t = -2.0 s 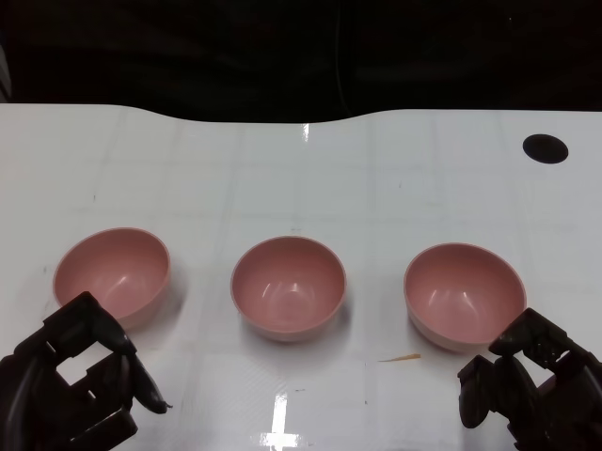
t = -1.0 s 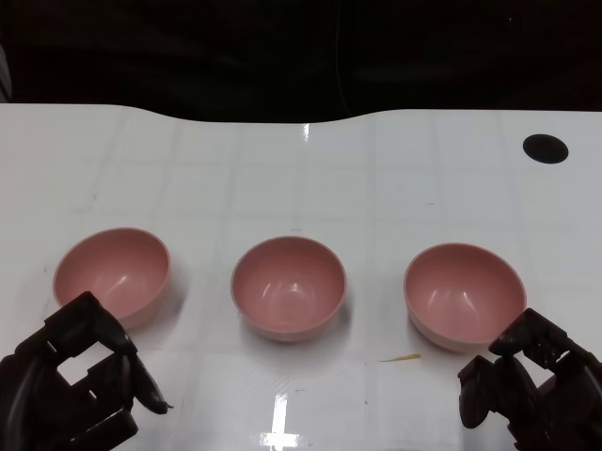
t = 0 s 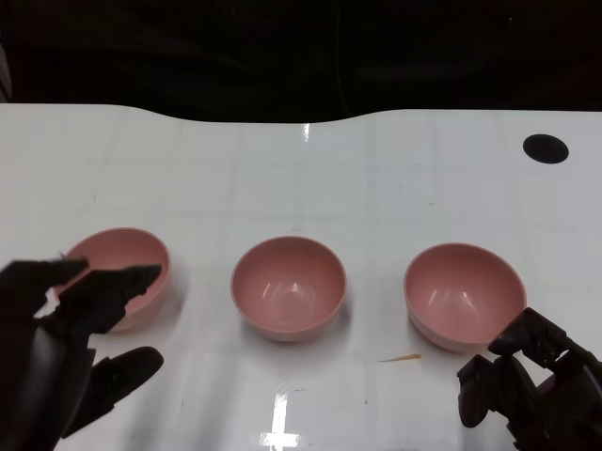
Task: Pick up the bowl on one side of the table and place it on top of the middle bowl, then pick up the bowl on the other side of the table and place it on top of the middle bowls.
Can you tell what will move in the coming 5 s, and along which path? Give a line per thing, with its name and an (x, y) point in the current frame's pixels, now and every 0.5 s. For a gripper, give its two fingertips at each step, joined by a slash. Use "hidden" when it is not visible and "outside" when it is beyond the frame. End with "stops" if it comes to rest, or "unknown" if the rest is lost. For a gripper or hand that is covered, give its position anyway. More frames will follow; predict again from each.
pink bowl: (112, 279) (112, 279) (112, 279) (112, 279) (115, 277) (131, 262) (151, 224) (218, 187) (277, 222) (293, 269) (294, 284)
left gripper: (161, 356)/(160, 270) (135, 360)/(136, 245) (136, 356)/(140, 248) (152, 348)/(158, 266) (151, 339)/(155, 286) (156, 316)/(149, 280) (167, 286)/(158, 245) (206, 254)/(214, 212) (241, 282)/(264, 243) (259, 319)/(283, 287) (259, 327)/(284, 299)
right gripper: (477, 360)/(489, 349) (475, 358)/(487, 347) (474, 356)/(485, 345) (473, 355)/(483, 343) (473, 355)/(483, 343) (473, 355)/(483, 343) (473, 355)/(483, 343) (470, 354)/(480, 342) (465, 353)/(474, 340) (460, 354)/(468, 341) (459, 354)/(468, 341)

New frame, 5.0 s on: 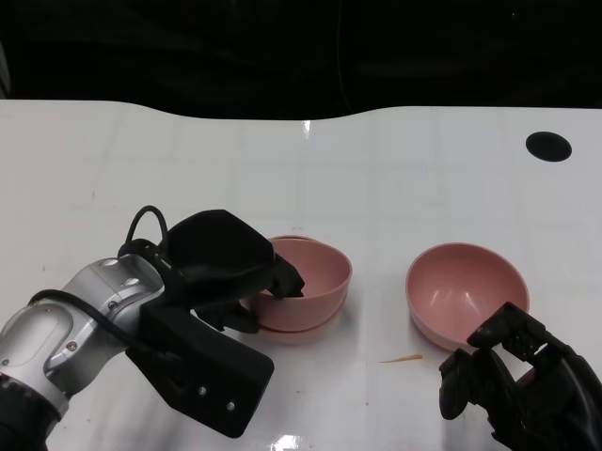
pink bowl: (294, 285) (293, 279) (292, 273) (287, 274) (279, 278) stops
left gripper: (259, 328)/(284, 300) (259, 326)/(282, 301) (260, 324)/(281, 302) (263, 333)/(291, 296) (267, 346)/(306, 287) (271, 348)/(310, 287) (283, 343)/(321, 276) (278, 325)/(315, 251) (228, 302)/(260, 245) (163, 310)/(198, 288) (136, 339)/(157, 334)
right gripper: (459, 354)/(468, 341) (459, 355)/(468, 343) (460, 356)/(468, 344) (462, 356)/(470, 344) (464, 355)/(473, 343) (467, 354)/(476, 342) (467, 354)/(476, 342) (468, 354)/(476, 344) (472, 355)/(472, 351) (475, 355)/(462, 324) (457, 362)/(439, 271)

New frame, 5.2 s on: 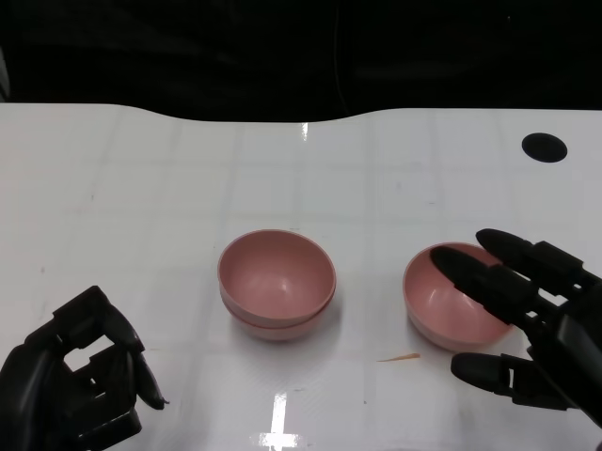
pink bowl: (465, 297) (465, 297) (465, 297) (467, 296) (472, 292) (459, 272) (433, 209) (371, 195) (316, 216) (282, 248) (274, 251)
left gripper: (127, 349)/(143, 350) (119, 343)/(133, 342) (111, 336)/(123, 333) (111, 333)/(123, 329) (112, 333)/(124, 329) (119, 333)/(132, 329) (126, 335)/(143, 331) (130, 335)/(146, 331) (136, 336)/(152, 332) (143, 338)/(160, 335) (146, 340)/(163, 336)
right gripper: (451, 365)/(431, 253) (435, 375)/(409, 277) (440, 379)/(416, 292) (457, 372)/(434, 288) (454, 365)/(430, 294) (445, 335)/(436, 296) (432, 278)/(426, 241) (391, 265)/(378, 231) (352, 280)/(331, 250) (322, 306)/(297, 278) (311, 307)/(285, 279)

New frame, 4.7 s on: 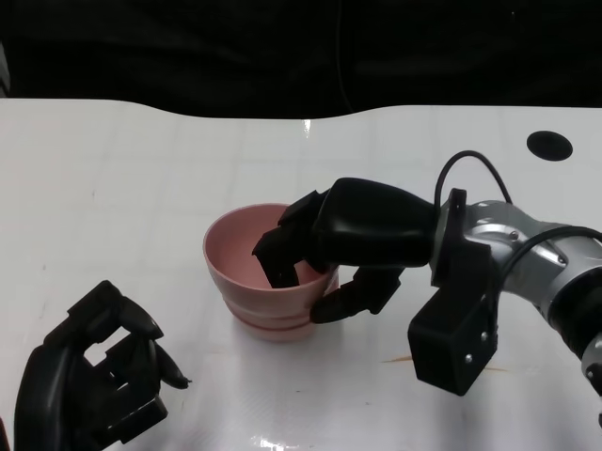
pink bowl: (271, 260) (276, 245) (277, 245) (276, 256) (276, 267) (273, 273) stops
right gripper: (311, 316)/(285, 288) (311, 302)/(285, 272) (311, 302)/(285, 273) (311, 313)/(285, 284) (311, 324)/(285, 295) (308, 327)/(276, 305) (311, 332)/(250, 284) (320, 325)/(242, 255) (362, 315)/(284, 227) (420, 308)/(378, 194) (401, 300)/(431, 234)

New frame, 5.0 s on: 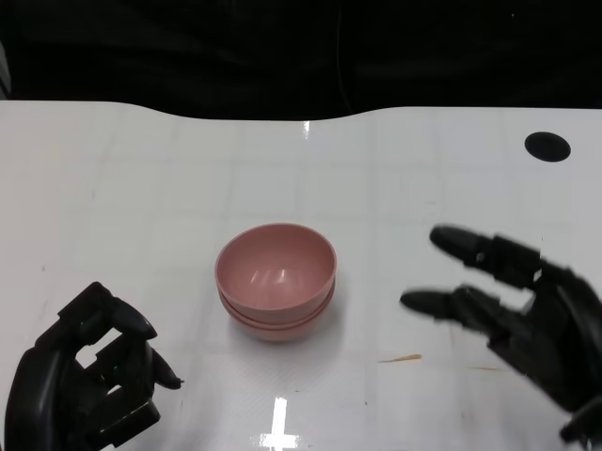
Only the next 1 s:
left gripper: (138, 339)/(156, 335) (127, 338)/(142, 335) (122, 340)/(138, 337)
right gripper: (401, 300)/(431, 234) (427, 379)/(454, 294) (471, 356)/(480, 307)

